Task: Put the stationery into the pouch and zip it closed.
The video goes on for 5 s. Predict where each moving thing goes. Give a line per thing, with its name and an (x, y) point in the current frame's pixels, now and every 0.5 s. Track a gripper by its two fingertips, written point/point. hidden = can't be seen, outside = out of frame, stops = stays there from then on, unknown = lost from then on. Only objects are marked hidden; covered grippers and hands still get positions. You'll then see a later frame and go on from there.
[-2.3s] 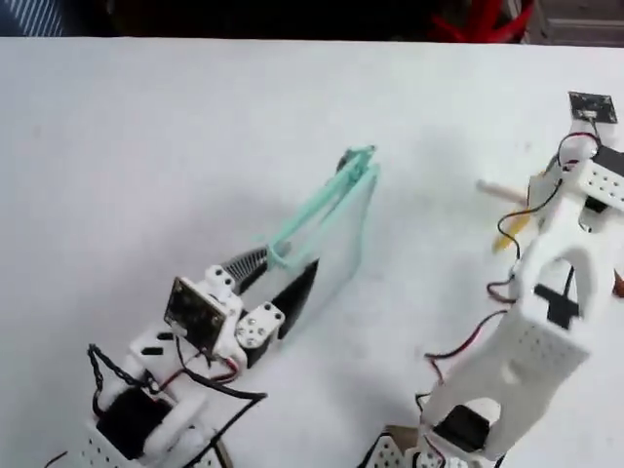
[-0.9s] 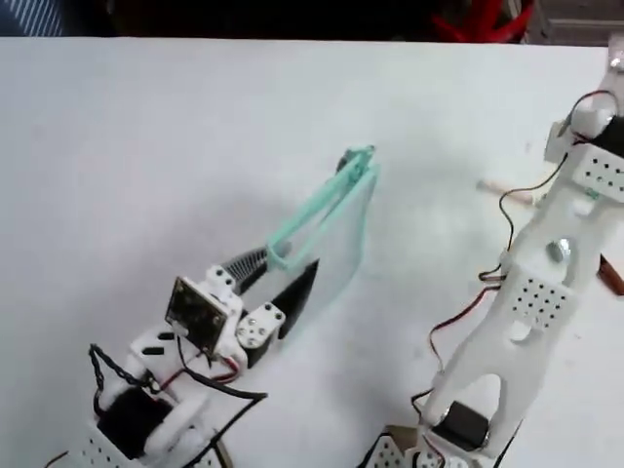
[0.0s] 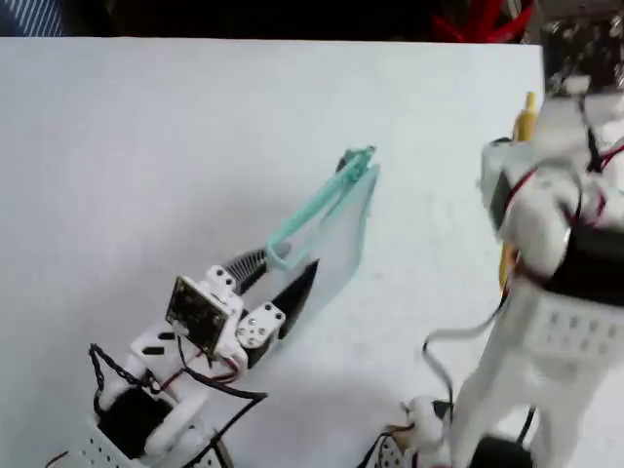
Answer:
yellow pen: (517, 193) (417, 170) (329, 190) hidden hidden hidden hidden hidden hidden hidden hidden
right gripper: (509, 171)/(530, 175) (394, 146)/(431, 140) (285, 137)/(308, 129) (298, 136)/(306, 130) (389, 133)/(398, 127) (425, 179)/(434, 177) (460, 226)/(470, 227) (508, 238)/(517, 240) (562, 227)/(570, 230) (617, 215)/(622, 219) (598, 208)/(611, 196)

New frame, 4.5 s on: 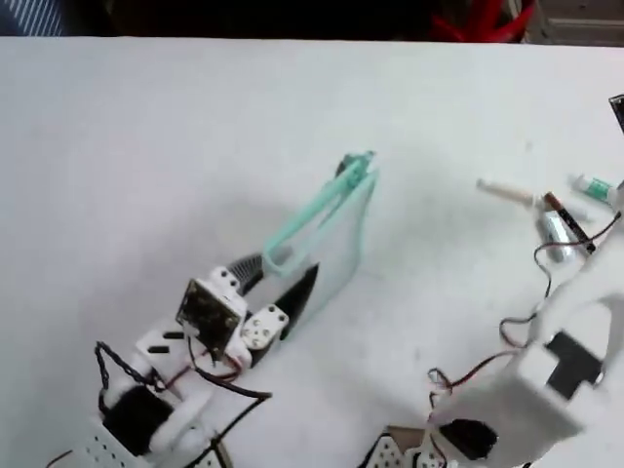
translucent pouch with teal zipper: (322, 241) (321, 241) (321, 242) (320, 242) (320, 242) (319, 242) (311, 239) stops
green and white glue stick: (602, 192) (602, 192) (602, 192) hidden hidden hidden hidden hidden (329, 156) (318, 170) (305, 188)
left gripper: (271, 253)/(320, 262) (270, 254)/(320, 263) (270, 254)/(320, 264) (270, 254)/(320, 264) (270, 254)/(319, 264) (269, 254)/(319, 263) (262, 251)/(313, 259) stops
right gripper: (617, 215)/(622, 219) (598, 208)/(611, 196) (582, 205)/(599, 185) (574, 206)/(592, 188) outside outside outside outside (307, 155)/(338, 135) (298, 170)/(328, 149) (286, 189)/(315, 167)

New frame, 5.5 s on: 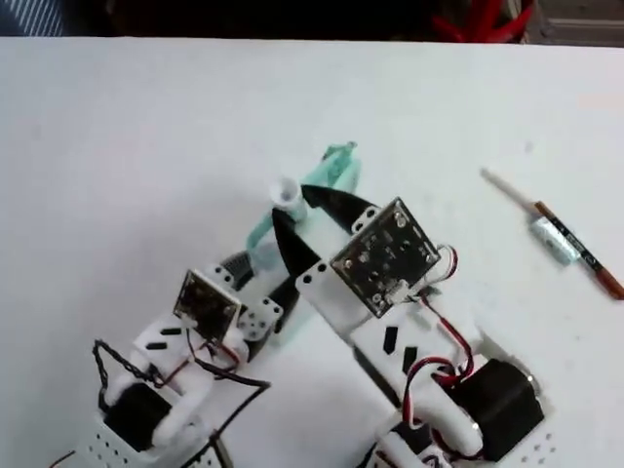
green and white glue stick: (292, 206) (278, 223) hidden hidden hidden hidden hidden hidden hidden hidden hidden
red and black marker: (581, 251) (581, 251) (581, 251) (581, 251) (581, 251) (581, 251) (581, 251) (581, 251) (581, 251) (584, 259) (588, 270)
right gripper: (274, 208)/(301, 185) (264, 225)/(318, 170) (280, 209)/(332, 160) (315, 200)/(367, 158) (394, 222)/(444, 190) (435, 246)/(486, 244) (497, 246)/(544, 253) (535, 229)/(581, 241) (539, 223)/(581, 227) (542, 229)/(580, 231) (548, 236)/(581, 239)

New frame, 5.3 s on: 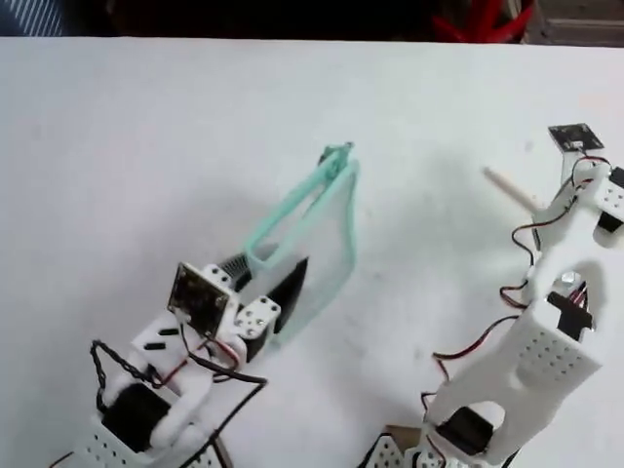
translucent pouch with teal zipper: (306, 238) (306, 238) (306, 238) (306, 238) (309, 241) (312, 244) (314, 247) (314, 247) (315, 249) (318, 249) (318, 244)
silvery blue eraser: (564, 263) hidden hidden hidden hidden hidden (394, 176) (306, 176) (292, 197) (279, 212) hidden
left gripper: (254, 253)/(308, 256) (254, 253)/(308, 256) (254, 253)/(308, 256) (254, 253)/(308, 256) (256, 255)/(310, 262) (258, 258)/(313, 269) (259, 260)/(315, 275) (259, 261)/(314, 276) (261, 261)/(313, 279) (265, 261)/(315, 280) (266, 260)/(314, 276)
right gripper: (551, 241)/(581, 244) (556, 243)/(583, 246) (562, 244)/(585, 248) (567, 246)/(589, 251) (514, 223)/(542, 224) (446, 194)/(482, 189) (371, 170)/(410, 159) (286, 170)/(312, 156) (275, 196)/(298, 180) (281, 211)/(311, 182) (348, 183)/(397, 148)

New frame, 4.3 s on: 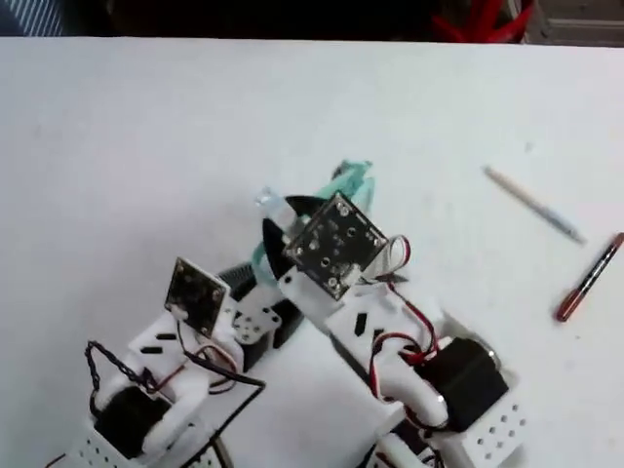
pastel pink and blue pen: (534, 205) (534, 205) (534, 205) (534, 205) (534, 205) (524, 210) (519, 206) (500, 186) (426, 178) (352, 170) (290, 156)
right gripper: (265, 217)/(286, 196) (305, 202)/(349, 160) (416, 166)/(470, 141) (518, 182)/(567, 164) (518, 204)/(553, 179) (507, 214)/(529, 195) (511, 207)/(523, 197) (491, 188)/(506, 176) (415, 181)/(437, 164) (339, 175)/(368, 152) (277, 156)/(302, 140)

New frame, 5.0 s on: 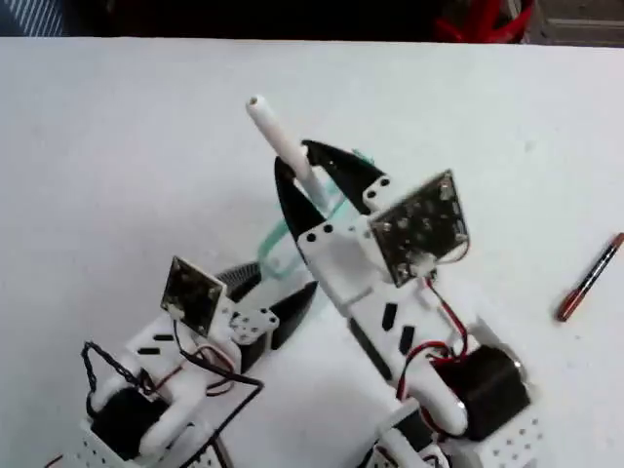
translucent pouch with teal zipper: (320, 245) (320, 246) (319, 246) (315, 244) (307, 241) (310, 242) (313, 243) stops
pastel pink and blue pen: (290, 156) (292, 179) (314, 205) hidden hidden hidden hidden hidden hidden hidden hidden
red and black marker: (591, 277) (591, 277) (591, 277) (591, 277) (591, 277) (592, 276) (593, 276) (595, 270) (600, 248) (569, 231) (477, 217)
left gripper: (267, 262)/(319, 281) (267, 262)/(319, 281) (267, 262)/(319, 280) (265, 260)/(316, 276) (258, 254)/(307, 268) (262, 256)/(309, 271) (265, 257)/(311, 273) stops
right gripper: (277, 156)/(302, 140) (282, 184)/(304, 171) (297, 191)/(345, 158) (368, 196)/(419, 172) (516, 199)/(569, 204) (542, 220)/(585, 228) (567, 241)/(601, 253) (589, 253)/(614, 267) (597, 232)/(616, 243) (567, 213)/(584, 219) (475, 187)/(497, 187)

